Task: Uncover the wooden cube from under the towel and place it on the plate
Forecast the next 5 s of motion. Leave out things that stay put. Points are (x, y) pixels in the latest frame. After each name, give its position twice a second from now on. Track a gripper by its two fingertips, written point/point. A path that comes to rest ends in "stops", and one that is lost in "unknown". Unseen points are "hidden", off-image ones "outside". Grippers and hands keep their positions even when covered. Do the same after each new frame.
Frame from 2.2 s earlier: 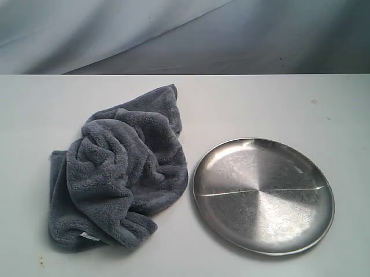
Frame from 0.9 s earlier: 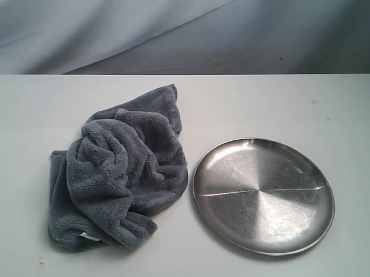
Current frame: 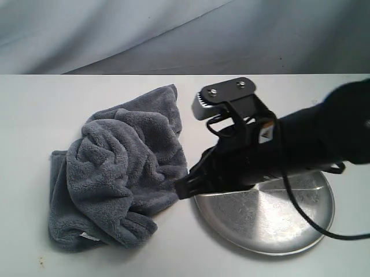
robot's right gripper: (196, 174)/(196, 174) (160, 168)/(160, 168) (172, 155)/(172, 155) (211, 110)/(211, 110) (170, 90)/(170, 90) (109, 120)/(109, 120) (80, 197)/(80, 197) (152, 245)/(152, 245) (228, 227)/(228, 227) (249, 152)/(249, 152) (215, 98)/(215, 98)

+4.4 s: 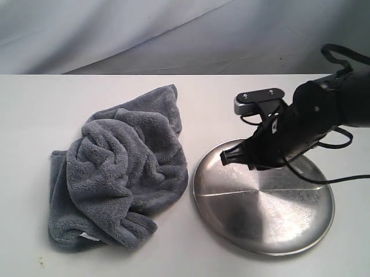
robot's right gripper: (249, 167)/(249, 167) (225, 102)/(225, 102) (153, 98)/(153, 98) (80, 168)/(80, 168) (146, 240)/(146, 240) (203, 214)/(203, 214) (142, 179)/(142, 179) (102, 148)/(102, 148) (98, 164)/(130, 152) (100, 169)/(135, 159) (106, 168)/(122, 164)

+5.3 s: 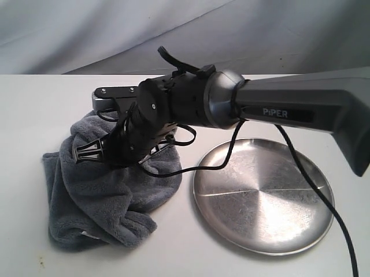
grey towel: (113, 171) (110, 169) (116, 155) (136, 128) (160, 100) (183, 81) (191, 99) (192, 112) (192, 116) stops
robot's right gripper: (113, 167)/(115, 166) (104, 125)/(106, 125) (109, 77)/(111, 77) (134, 35)/(136, 35) (176, 13)/(178, 13) outside (183, 32)/(185, 32) (185, 90)/(186, 90) (181, 116)/(182, 116) (168, 119)/(191, 121) (160, 107)/(203, 109)

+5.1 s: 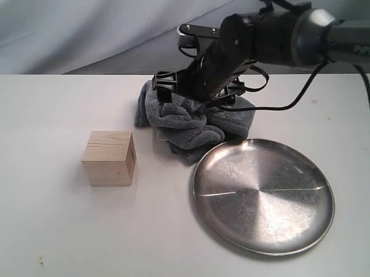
robot's right gripper: (160, 103)/(204, 105) (117, 117)/(169, 118) (97, 139)/(153, 135) (96, 153)/(123, 106) (92, 168)/(111, 124) (85, 163)/(105, 126) (96, 170)/(114, 135) (96, 170)/(113, 134) (83, 151)/(114, 122) (87, 137)/(133, 122) (90, 153)/(136, 136)

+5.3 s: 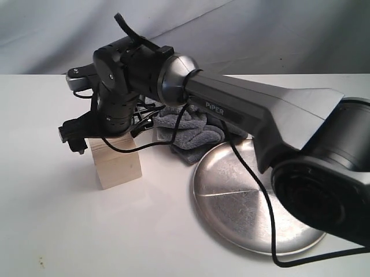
wooden cube: (115, 158) (118, 154) (120, 150) (126, 147) (157, 149) (224, 150) (240, 153) (257, 156) (265, 160) (262, 168) (260, 178)
robot's right gripper: (79, 150)/(129, 135) (86, 165)/(134, 150) (91, 163)/(134, 154) (94, 148)/(139, 137) (118, 150)/(167, 135) (204, 147)/(253, 137) (253, 156)/(303, 160) (246, 145)/(293, 150) (239, 157)/(284, 162) (237, 156)/(283, 163) (237, 158)/(291, 166)

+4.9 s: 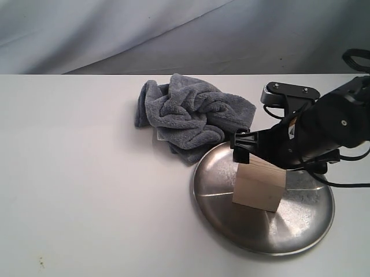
robot's right gripper: (235, 158)/(288, 165) (257, 150)/(318, 152) (317, 197)/outside (367, 199)/(367, 199) outside outside outside stops

